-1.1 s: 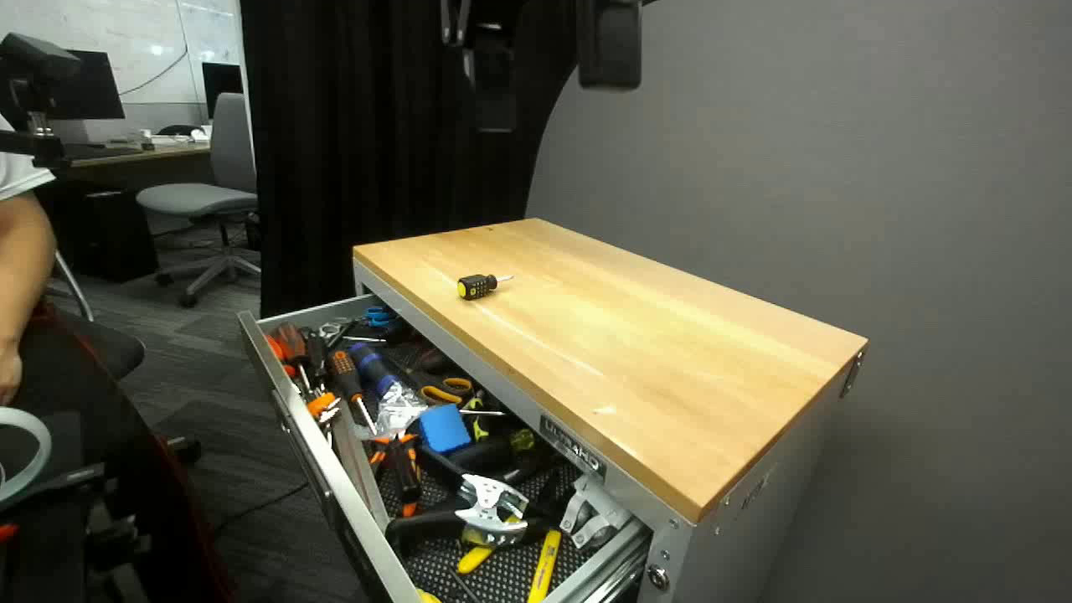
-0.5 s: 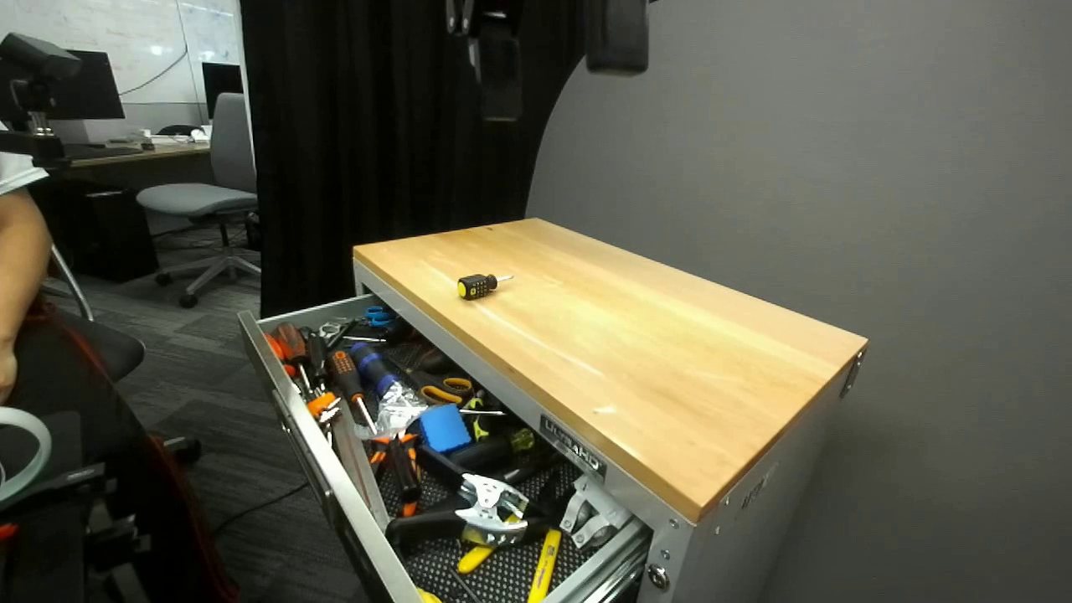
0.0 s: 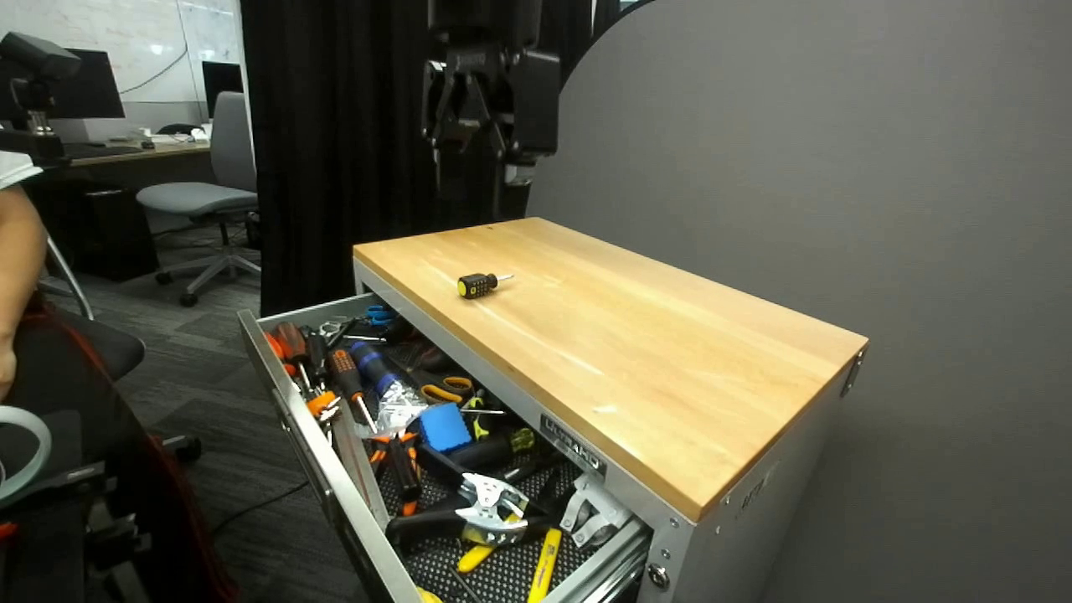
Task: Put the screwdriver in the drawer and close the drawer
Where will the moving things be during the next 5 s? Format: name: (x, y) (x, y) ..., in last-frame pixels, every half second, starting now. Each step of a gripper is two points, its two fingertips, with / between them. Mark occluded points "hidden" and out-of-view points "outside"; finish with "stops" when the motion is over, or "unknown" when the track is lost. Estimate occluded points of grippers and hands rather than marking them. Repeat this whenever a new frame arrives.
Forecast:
stubby black and yellow screwdriver: (481, 286) (481, 286) (481, 286) (481, 286) (481, 286) (481, 287) (482, 289) (440, 324) (400, 388) (387, 425) hidden
gripper: (506, 220)/(453, 201) (474, 279)/(432, 253) (466, 298)/(430, 270) (468, 291)/(435, 261) (487, 297)/(454, 269) (497, 291)/(480, 276) (499, 294)/(488, 284) (470, 335)/(459, 324) (419, 368)/(409, 355) (407, 389)/(381, 355) (368, 458)/(348, 399)

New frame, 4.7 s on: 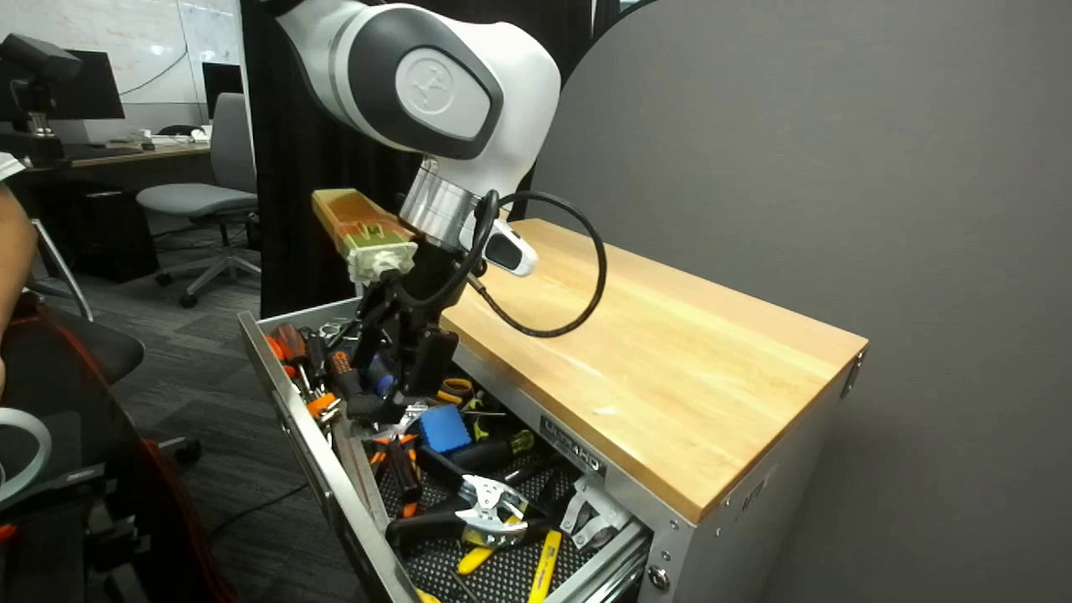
metal tool drawer with black front: (444, 452) (444, 452) (445, 452) (446, 451) (448, 451) (463, 445) (492, 433) (513, 417) (523, 409) stops
gripper: (389, 416)/(361, 367) (356, 497)/(338, 433) (336, 533)/(317, 464) (316, 542)/(310, 509) (328, 552)/(327, 552) (366, 535)/(366, 534) (439, 481)/(439, 480) (479, 445)/(479, 445) (487, 435)/(487, 435) (490, 414)/(490, 413) (460, 412)/(453, 388)

